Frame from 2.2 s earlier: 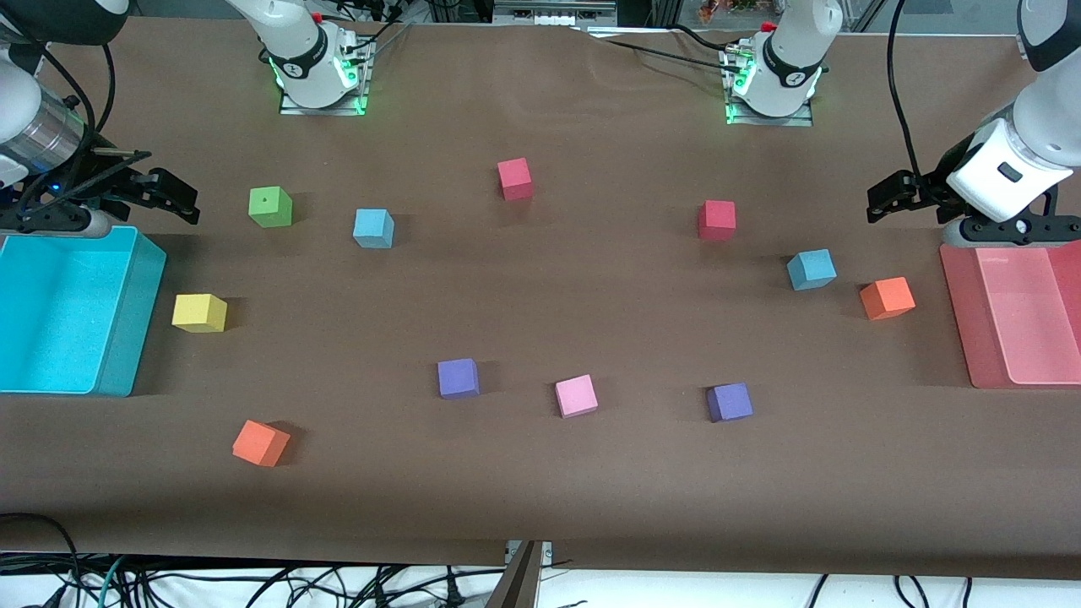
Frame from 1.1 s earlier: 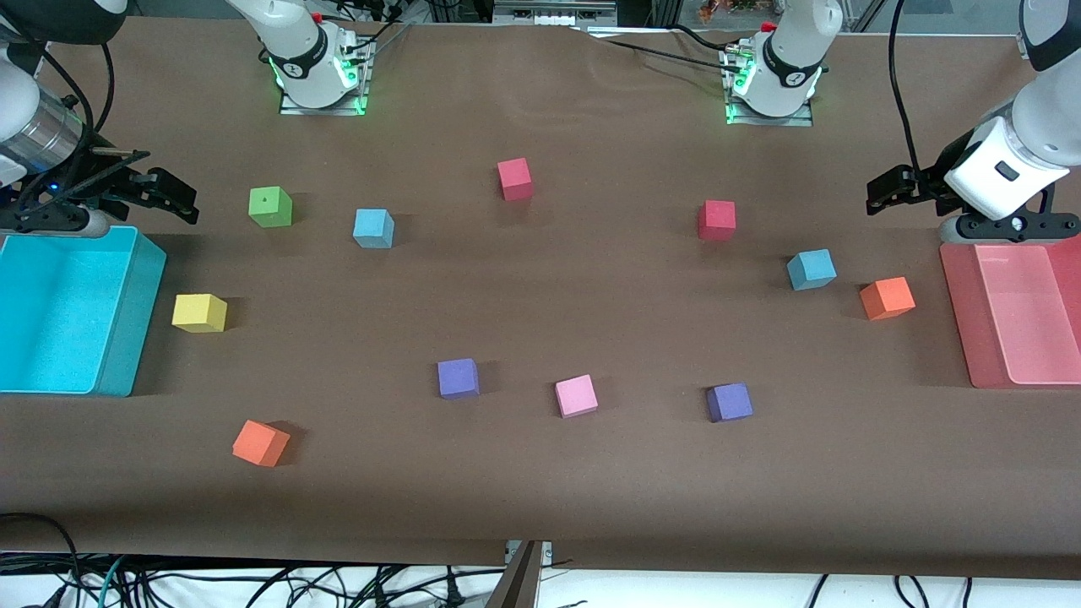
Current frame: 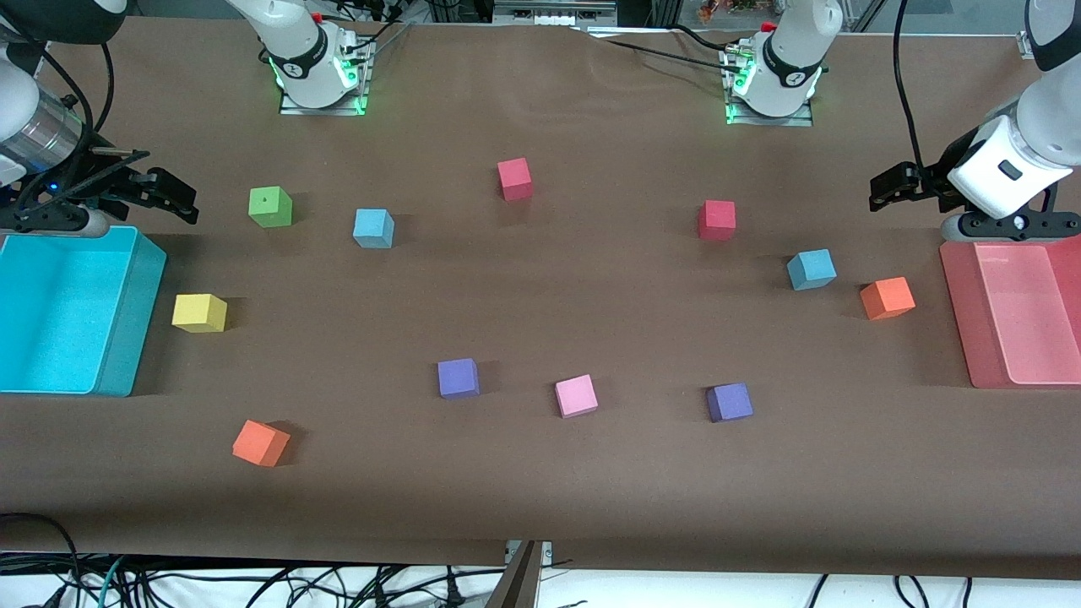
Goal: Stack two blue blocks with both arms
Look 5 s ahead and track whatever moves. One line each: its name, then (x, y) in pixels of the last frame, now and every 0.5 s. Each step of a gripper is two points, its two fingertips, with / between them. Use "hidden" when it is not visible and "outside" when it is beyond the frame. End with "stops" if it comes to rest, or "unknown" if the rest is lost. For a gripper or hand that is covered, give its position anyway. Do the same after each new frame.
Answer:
light blue block: (373, 228) (373, 228) (373, 228) (373, 228) (373, 228) (377, 231) (388, 238) (398, 245) (472, 274) (541, 301) (543, 305)
robot's left gripper: (873, 205)/(937, 205) (873, 205)/(937, 205) (873, 205)/(937, 205) (873, 205)/(937, 206) (872, 205)/(937, 206) (873, 205)/(937, 205) (873, 205)/(937, 205) (873, 204)/(938, 204) (874, 204)/(938, 205) (863, 226)/(925, 226) (840, 251)/(897, 251)
robot's right gripper: (129, 215)/(193, 218) (134, 208)/(198, 211) (248, 200)/(301, 197) (322, 212)/(367, 214) (339, 224)/(381, 226) (350, 226)/(390, 227) (361, 229)/(387, 230) (369, 239)/(398, 237) (461, 263)/(491, 261) (524, 291)/(552, 291) (532, 298)/(560, 298)

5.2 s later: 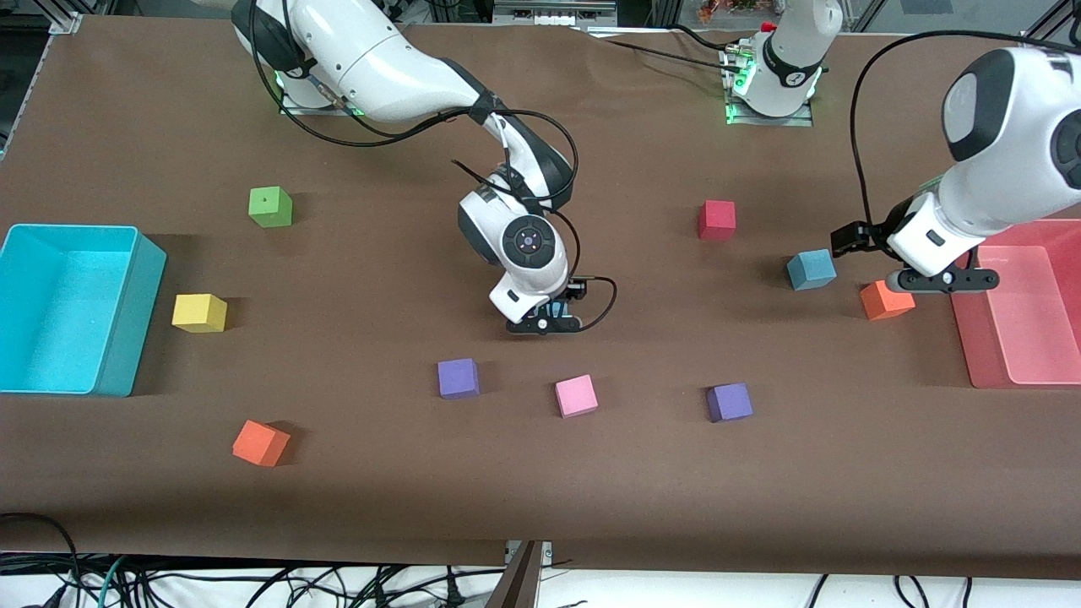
light blue block: (811, 269) (811, 269) (811, 269) (811, 271) (811, 273) (787, 272) (682, 267) hidden hidden hidden hidden
robot's left gripper: (836, 252)/(891, 252) (810, 262)/(859, 260) (804, 273)/(848, 271) (800, 276)/(842, 273) (806, 276)/(831, 274) (787, 277)/(815, 279) (655, 263)/(683, 269) (558, 295)/(584, 301) (535, 300)/(561, 306) (531, 302)/(557, 307) (523, 304)/(561, 308)
robot's right gripper: (534, 298)/(561, 297) (533, 298)/(563, 297) (524, 302)/(568, 300) (480, 295)/(530, 282) (481, 286)/(520, 263) (489, 296)/(521, 267) (498, 297)/(526, 266) (516, 303)/(540, 268) stops

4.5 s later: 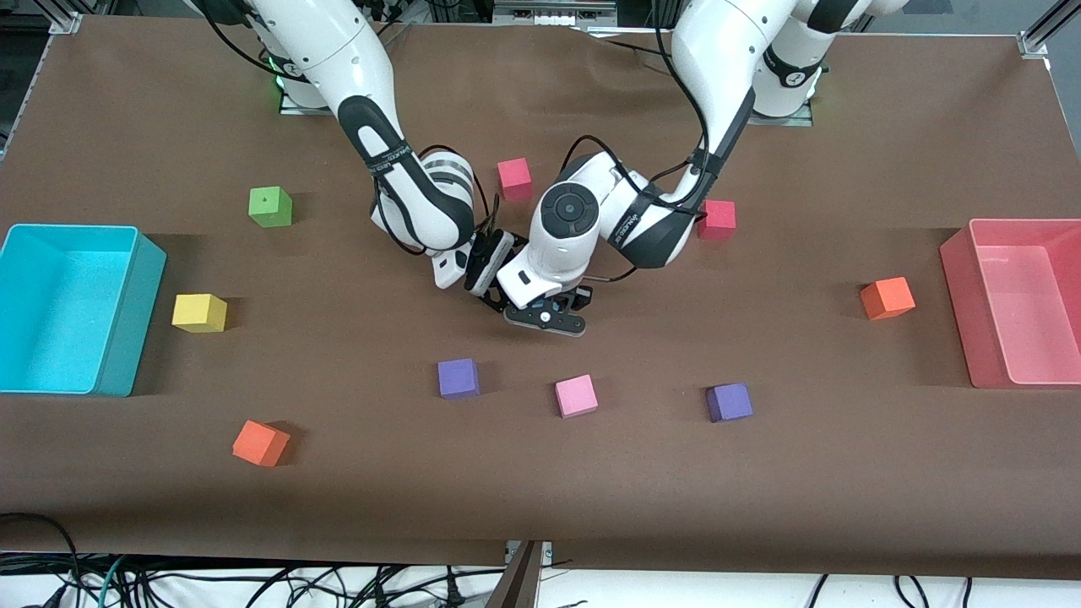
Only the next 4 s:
robot's left gripper: (531, 302)/(557, 307) (521, 303)/(562, 308) (524, 300)/(572, 305) (597, 279)/(651, 280) (770, 257)/(830, 263) (828, 225)/(888, 233) (857, 209)/(919, 215) stops
robot's right gripper: (523, 304)/(544, 268) (522, 305)/(543, 268) (514, 304)/(536, 267) (493, 283)/(517, 249) (485, 268)/(507, 235) (425, 259)/(450, 228) (330, 258)/(370, 237) (189, 236)/(244, 231) (104, 212)/(167, 220)

